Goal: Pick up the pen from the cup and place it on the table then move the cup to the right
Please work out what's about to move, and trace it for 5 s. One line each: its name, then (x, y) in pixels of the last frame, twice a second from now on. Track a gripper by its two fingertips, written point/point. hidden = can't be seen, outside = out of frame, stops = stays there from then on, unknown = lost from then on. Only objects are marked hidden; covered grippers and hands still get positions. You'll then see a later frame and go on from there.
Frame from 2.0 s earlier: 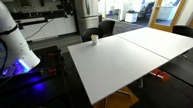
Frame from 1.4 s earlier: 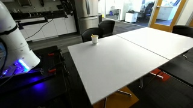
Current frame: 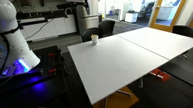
gripper: (87, 11)/(78, 10) (92, 17)/(84, 17) (93, 17)/(84, 17) (94, 20)/(86, 20) (94, 23)/(87, 24) (98, 26)/(91, 29) (98, 30)/(91, 32) (99, 30)/(92, 32) (98, 31)/(92, 33) (97, 32)/(92, 34) (95, 33)/(93, 34)

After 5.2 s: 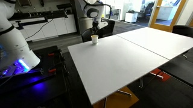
yellow pen: (94, 38) (94, 38) (94, 38) (94, 38) (94, 38) (94, 38) (95, 38) (95, 36) (96, 33) (98, 30) (102, 31)
gripper: (95, 34)/(93, 35) (94, 36)/(92, 37) (94, 36)/(93, 37) (95, 35)/(93, 36) (95, 36)/(93, 37) (94, 37)/(93, 38) (94, 37)/(93, 38) (94, 35)/(93, 35) (94, 30)/(94, 30) (96, 26)/(95, 27) (103, 27)/(102, 27)

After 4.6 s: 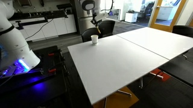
yellow pen: (99, 30) (103, 32) (108, 34) (108, 40) (109, 44) stops
gripper: (97, 26)/(96, 26) (104, 27)/(103, 28) (107, 31)/(106, 31) (108, 33)/(107, 34) (110, 34)/(105, 35) (111, 32)/(104, 34) (107, 30)/(100, 32) (103, 31)/(96, 33) (102, 33)/(95, 34) (101, 35)/(94, 36) (99, 38)/(95, 39)

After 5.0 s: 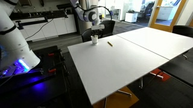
white paper cup: (95, 39) (94, 39) (97, 36) (101, 35) (105, 36) (110, 38) (115, 40) (115, 43) (115, 45) (115, 48) (115, 48)
gripper: (99, 38)/(95, 39) (97, 38)/(97, 38) (100, 34)/(100, 34) (104, 33)/(104, 33) (109, 34)/(108, 34) (114, 36)/(113, 36) (119, 40)/(119, 40) (118, 43)/(118, 43) (118, 46)/(118, 45) (119, 48)/(118, 47) (121, 47)/(118, 44)

